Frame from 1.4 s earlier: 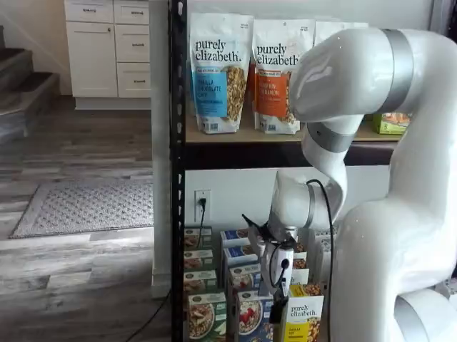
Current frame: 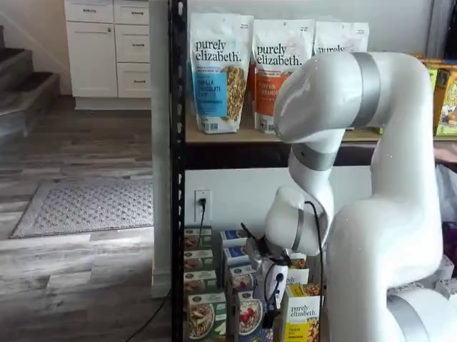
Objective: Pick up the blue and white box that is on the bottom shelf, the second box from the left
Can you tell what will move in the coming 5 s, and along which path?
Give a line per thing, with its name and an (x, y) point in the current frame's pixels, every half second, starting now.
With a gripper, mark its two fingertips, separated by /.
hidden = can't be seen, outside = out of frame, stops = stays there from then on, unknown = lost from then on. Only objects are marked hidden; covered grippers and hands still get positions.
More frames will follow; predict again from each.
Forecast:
white gripper with black fingers: (267, 328)/(264, 301) (265, 324)/(262, 299) (263, 324)/(261, 299) (259, 317)/(257, 294) (256, 311)/(255, 290) (256, 310)/(255, 289) (257, 312)/(255, 291) (257, 315)/(255, 295) (257, 318)/(254, 300) (257, 319)/(255, 306) (257, 319)/(255, 310)

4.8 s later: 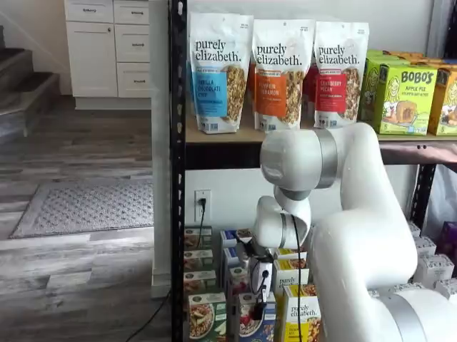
blue and white oatmeal box: (255, 322) (255, 322) (255, 323) (256, 324) (256, 325) (258, 330) (261, 336) (265, 340) (270, 337) (275, 327) (278, 319)
white gripper with black fingers: (257, 319)/(255, 309) (257, 320)/(255, 310) (256, 320)/(255, 311) (256, 321)/(255, 311) (256, 321)/(255, 312) (258, 326)/(256, 316) (260, 333)/(259, 323) (263, 338)/(262, 328) (269, 334)/(267, 324) (274, 324)/(272, 314) (278, 316)/(276, 306)

